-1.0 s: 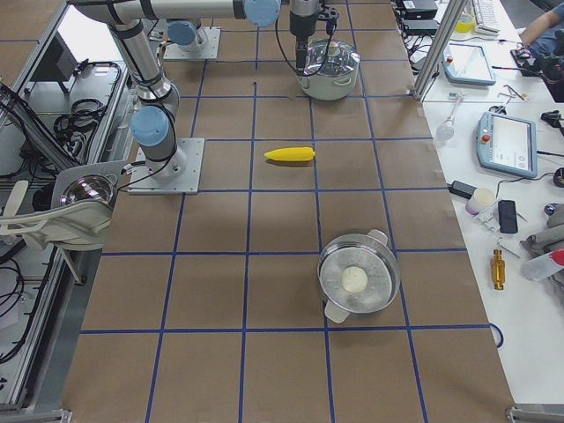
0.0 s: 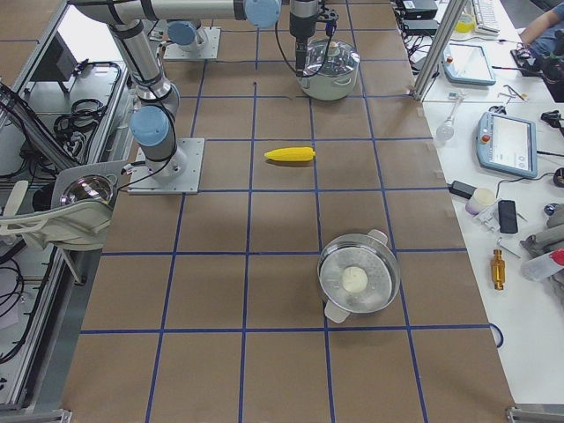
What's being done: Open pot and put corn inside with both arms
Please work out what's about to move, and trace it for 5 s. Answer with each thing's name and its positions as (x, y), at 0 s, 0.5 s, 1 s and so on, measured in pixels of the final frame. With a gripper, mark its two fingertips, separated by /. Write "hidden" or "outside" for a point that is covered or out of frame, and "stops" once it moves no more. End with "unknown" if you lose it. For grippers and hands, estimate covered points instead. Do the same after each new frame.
glass pot lid: (330, 56) (330, 56) (330, 56) (330, 56) (330, 56) (330, 56) (330, 56) (330, 56) (331, 52) (331, 32) (332, 12)
left gripper: (300, 75)/(300, 70) (299, 75)/(299, 70) (299, 75)/(299, 70) (299, 76)/(299, 70) (300, 82)/(300, 76) (302, 92)/(302, 85) (303, 110)/(303, 102) (302, 131)/(302, 123) (301, 149)/(301, 141) (299, 153)/(299, 145) (296, 156)/(296, 149)
right gripper: outside outside outside outside outside (342, 42)/(342, 36) (339, 45)/(339, 39) (336, 48)/(336, 43) (333, 51)/(333, 46) outside outside

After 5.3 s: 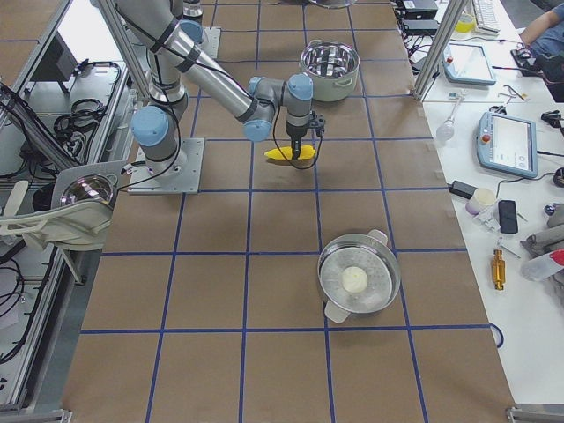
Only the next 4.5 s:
yellow corn cob: (290, 153) (307, 116) (324, 78) (331, 59) (329, 57) (326, 56) (328, 69) stops
glass pot lid: (332, 0) (324, 10) (315, 20) (311, 27) stops
left gripper: (295, 159)/(295, 152) (312, 121)/(312, 114) (329, 83)/(329, 76) (336, 63)/(336, 57) (333, 62)/(333, 56) (330, 62)/(330, 55) (331, 58)/(331, 51) (332, 59)/(332, 52) (322, 65)/(322, 58) (309, 71)/(309, 64)

